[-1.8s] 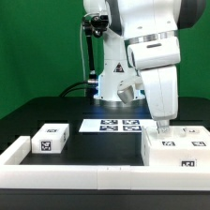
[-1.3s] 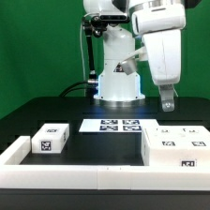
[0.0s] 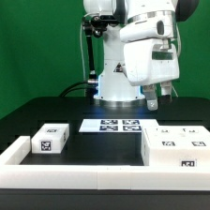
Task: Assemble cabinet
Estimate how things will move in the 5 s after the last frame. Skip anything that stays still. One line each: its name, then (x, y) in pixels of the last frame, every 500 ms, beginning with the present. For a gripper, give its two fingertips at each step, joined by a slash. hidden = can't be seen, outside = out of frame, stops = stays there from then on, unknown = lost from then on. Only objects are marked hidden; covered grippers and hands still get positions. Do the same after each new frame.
gripper: (155, 108)/(165, 104) (160, 109)/(185, 105) (158, 111)/(187, 106) (155, 113)/(186, 109) (159, 114)/(191, 110) (156, 124)/(188, 120) (150, 131)/(182, 128) (154, 134)/(186, 131) (159, 142)/(191, 139) (155, 145)/(187, 142) (165, 144)/(177, 143)

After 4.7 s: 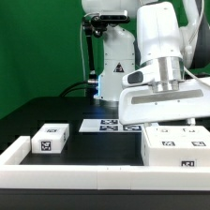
white cabinet body with two doors: (179, 147) (179, 147) (179, 146) (177, 133) (178, 132) (179, 128) (181, 122) (181, 120) (179, 120) (179, 120) (178, 127)
gripper: (157, 145)/(185, 142) (165, 144)/(176, 143) (166, 141)/(177, 140) (172, 116)/(183, 115) (171, 109)/(183, 107) (173, 100)/(185, 99) (173, 86)/(186, 85) (173, 87)/(186, 85) (170, 85)/(182, 83) (170, 84)/(182, 83) (172, 90)/(185, 88)

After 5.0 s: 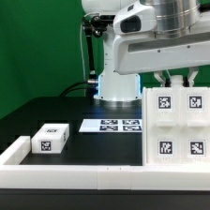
white cabinet body with two doors: (178, 127) (184, 129) (184, 134) (177, 135) (175, 135) stops
gripper: (172, 90)/(185, 88) (177, 90)/(191, 89) (179, 94)/(194, 93) (168, 94)/(208, 92) (167, 90)/(208, 88) (145, 69)/(184, 65) (122, 67)/(159, 64) (84, 99)/(119, 96) (74, 107)/(109, 105) (34, 119)/(66, 117) (34, 123)/(65, 121)

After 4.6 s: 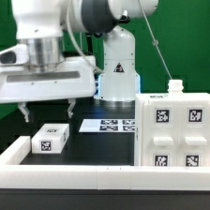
white rectangular cabinet top: (51, 138) (51, 138) (51, 138) (51, 138) (55, 130) (66, 111) (75, 98) (92, 85) (123, 67) (148, 62) (170, 61)
gripper: (32, 121)/(63, 119) (34, 125)/(65, 123) (35, 131)/(65, 130) (35, 138)/(65, 137) (37, 139)/(63, 138) (45, 128)/(71, 127) (64, 94)/(93, 92) (72, 87)/(102, 86) (99, 68)/(133, 67) (123, 62)/(158, 62) (151, 65)/(187, 64)

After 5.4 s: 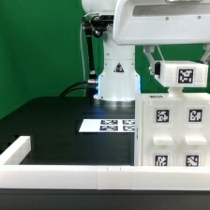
white cabinet body with two doors: (175, 135) (175, 135) (175, 135) (175, 135) (175, 135) (176, 135) (176, 135) (176, 135) (179, 135) (180, 135) (185, 135)
white rectangular cabinet top: (180, 74) (179, 80) (180, 81) (180, 81) (180, 80) (180, 80) (180, 80) (180, 80) (180, 81) (181, 81) (187, 81)
gripper: (160, 74)/(195, 73) (159, 80)/(194, 79) (158, 80)/(197, 80) (156, 81)/(198, 80) (157, 82)/(199, 81) (160, 83)/(194, 82) (160, 83)/(194, 82) (160, 84)/(195, 83) (166, 83)/(198, 85) (172, 83)/(196, 86) (185, 83)/(193, 86)

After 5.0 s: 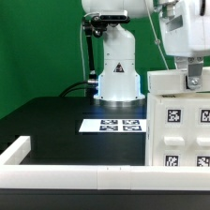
white cabinet body with two doors: (185, 135) (185, 135) (184, 136) (184, 136) (184, 136) (184, 136) (184, 136) (184, 135) (184, 135) (183, 135) (181, 135)
gripper: (185, 83)/(193, 86) (185, 81)/(194, 85) (186, 64)/(204, 65) (178, 61)/outside (175, 62)/outside (184, 64)/outside (189, 66)/(207, 62) (193, 74)/(195, 69) (185, 80)/(189, 74) (180, 79)/(193, 75) (167, 78)/(200, 77)

